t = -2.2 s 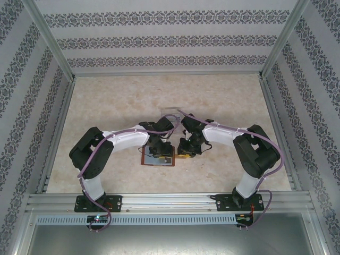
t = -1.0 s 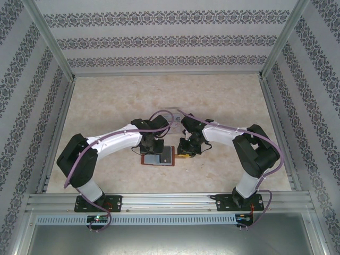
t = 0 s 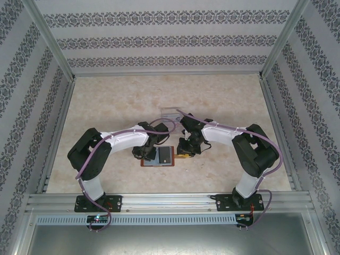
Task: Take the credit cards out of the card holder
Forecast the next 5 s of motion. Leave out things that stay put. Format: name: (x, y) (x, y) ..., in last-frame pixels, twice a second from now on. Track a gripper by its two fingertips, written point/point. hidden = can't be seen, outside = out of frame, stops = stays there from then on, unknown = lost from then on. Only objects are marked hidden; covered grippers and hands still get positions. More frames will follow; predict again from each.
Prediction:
robot's left gripper: (142, 157)/(146, 158) (140, 153)/(144, 154) (155, 154)/(157, 154) (163, 154)/(164, 154) (162, 155)/(162, 155) (161, 155)/(161, 155) (160, 156)/(160, 156) (160, 156)/(161, 156) (159, 156)/(160, 155) (157, 154)/(160, 153) (156, 154)/(161, 153)
robot's right gripper: (178, 155)/(182, 155) (177, 153)/(181, 154) (170, 153)/(173, 153) (168, 154)/(171, 155) stops

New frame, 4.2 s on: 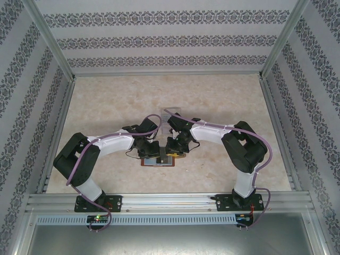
black credit card: (162, 155) (162, 155) (162, 155) (163, 155) (159, 155) (155, 155) (155, 155) (155, 155) (156, 151) (160, 143) (163, 134)
robot's left gripper: (157, 156)/(159, 155) (157, 153)/(160, 152) (157, 155)/(161, 154) (158, 155)/(161, 154) (156, 152)/(157, 152) (152, 152)/(152, 152) (152, 153)/(154, 153) (154, 154)/(155, 154) (153, 151)/(153, 151) (157, 142)/(157, 142) (162, 133)/(162, 133)
robot's right gripper: (167, 154)/(170, 155) (167, 154)/(170, 155) (167, 154)/(170, 155) (167, 154)/(170, 155) (167, 154)/(170, 155) (167, 154)/(170, 155) (167, 154)/(171, 155) (167, 154)/(171, 155) (170, 149)/(174, 150) (178, 146)/(182, 147) (184, 146)/(187, 147)

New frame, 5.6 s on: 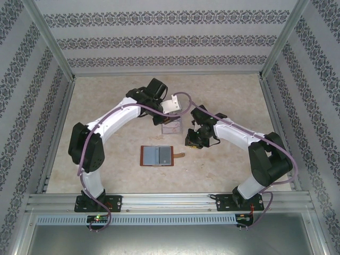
black credit card: (170, 118) (172, 107) (170, 109) stops
robot's left gripper: (169, 118)/(169, 118) (170, 105)/(170, 105) (168, 109)/(168, 109) (166, 109)/(166, 111) (164, 104)/(165, 108) (164, 101)/(165, 104) (160, 99)/(161, 101) (150, 101)/(153, 102) (143, 105)/(145, 105) (151, 127)/(154, 127) (161, 141)/(163, 140)
robot's right gripper: (187, 144)/(190, 146) (189, 144)/(193, 145) (190, 144)/(194, 145) (191, 145)/(194, 146) (191, 145)/(194, 146) (191, 145)/(194, 146) (189, 146)/(192, 147) (181, 146)/(185, 147) (174, 146)/(178, 147) (173, 149)/(176, 150) (175, 153)/(179, 154)

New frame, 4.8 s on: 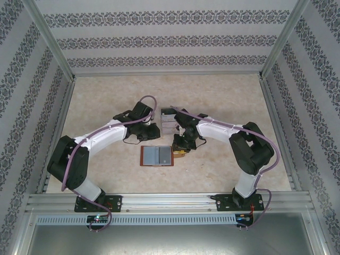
robot's left gripper: (157, 136)/(160, 135) (166, 147)/(168, 147) (171, 154)/(172, 154) (168, 156)/(171, 155) (162, 156)/(167, 155) (154, 153)/(161, 154) (154, 153)/(157, 153) (152, 152)/(153, 152) (148, 155)/(150, 155) (142, 157)/(146, 158) (140, 154)/(144, 155)

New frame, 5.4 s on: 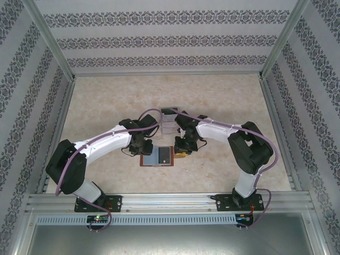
robot's left gripper: (144, 152)/(148, 152) (155, 153)/(157, 152) (159, 151)/(159, 151) (159, 151)/(160, 151) (159, 155)/(161, 154) (160, 155)/(163, 153) (161, 155)/(164, 154) (162, 154)/(166, 153) (159, 153)/(163, 151) (158, 150)/(162, 149) (156, 152)/(160, 150)
robot's right gripper: (176, 153)/(180, 154) (172, 151)/(175, 152) (166, 151)/(169, 152) (167, 153)/(170, 154) stops

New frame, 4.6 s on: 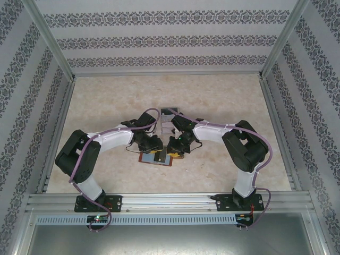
black credit card: (160, 154) (161, 155) (161, 155) (161, 155) (161, 155) (161, 155) (162, 155) (162, 154) (160, 152) (155, 150) (154, 149)
robot's left gripper: (157, 150)/(162, 149) (156, 152)/(161, 151) (157, 153)/(161, 151) (157, 153)/(161, 152) (157, 153)/(161, 152) (158, 153)/(159, 152) (158, 152)/(158, 152) (158, 150)/(158, 150) (157, 149)/(157, 149) (154, 146)/(154, 146) (152, 144)/(152, 144)

